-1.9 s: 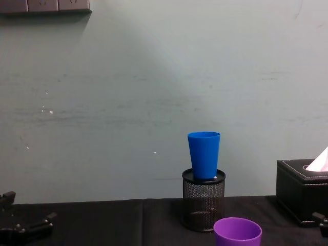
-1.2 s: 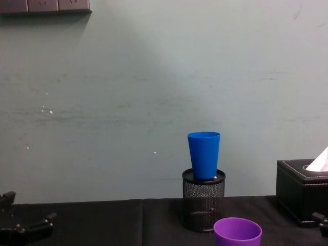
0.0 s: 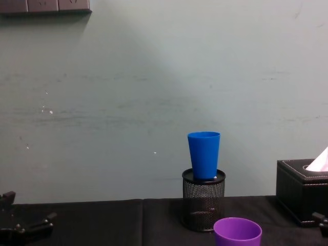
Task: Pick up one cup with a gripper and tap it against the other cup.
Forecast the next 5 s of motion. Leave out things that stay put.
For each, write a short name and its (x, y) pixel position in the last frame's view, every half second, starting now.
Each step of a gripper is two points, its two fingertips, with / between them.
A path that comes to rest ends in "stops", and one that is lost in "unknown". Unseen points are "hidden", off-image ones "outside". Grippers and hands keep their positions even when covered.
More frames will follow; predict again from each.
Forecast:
purple plastic cup: (237, 243) (237, 243) (237, 243) (237, 243) (237, 243) (234, 242) (233, 241) (233, 241) (233, 241) (233, 241) (233, 218)
robot's right gripper: (316, 218)/outside (315, 211)/outside (303, 200)/outside outside/(294, 233) outside/(266, 241) outside/(247, 229) outside/(238, 223) (209, 244)/(237, 221) (211, 241)/(234, 223) (212, 241)/(233, 224) (212, 205)/(232, 191)

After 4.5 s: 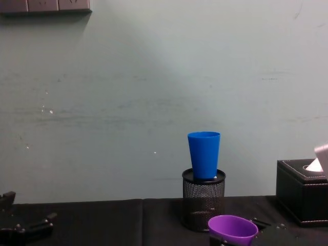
purple plastic cup: (233, 241) (233, 218) (230, 179) (228, 165) (228, 166) (228, 166) (228, 166) (228, 166) (228, 166) (227, 167) (223, 170)
robot's right gripper: (212, 241)/(233, 224) (212, 205)/(232, 191) (207, 161)/(228, 151) (205, 149)/(226, 139) (206, 149)/(226, 140) (205, 150)/(226, 140) (205, 150)/(226, 140) (205, 150)/(226, 140) (205, 150)/(226, 140) (205, 150)/(226, 140) (202, 156)/(223, 146)

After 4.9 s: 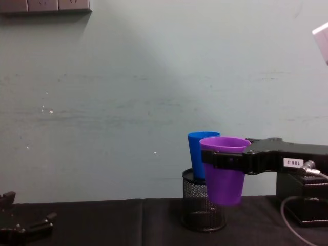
purple plastic cup: (224, 171) (219, 170) (214, 167) (214, 162) (213, 160) (212, 157) stops
robot's right gripper: (203, 155)/(223, 145) (198, 158)/(218, 149) (196, 153)/(216, 146) (195, 148)/(215, 142) (193, 143)/(213, 138) stops

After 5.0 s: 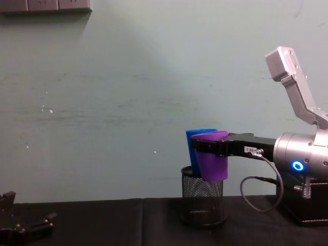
purple plastic cup: (211, 156) (211, 156) (211, 156) (213, 158) (221, 174) (223, 205) (224, 236) (223, 239) (223, 242) (225, 243) (225, 244)
robot's right gripper: (192, 142)/(212, 137) (192, 142)/(212, 137) (192, 142)/(212, 137) (193, 143)/(213, 138) (199, 153)/(219, 146) (205, 202)/(224, 189) (204, 230)/(222, 214) (202, 239)/(220, 222) (202, 239)/(221, 221) (200, 242)/(225, 219) (199, 233)/(225, 210)

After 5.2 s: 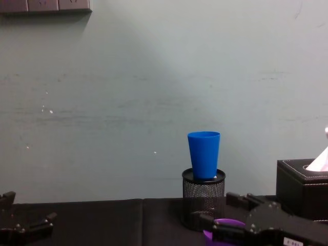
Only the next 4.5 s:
robot's right gripper: (201, 220)/(227, 197) (222, 169)/(255, 156) (253, 175)/(291, 166) (262, 180)/(301, 172) stops

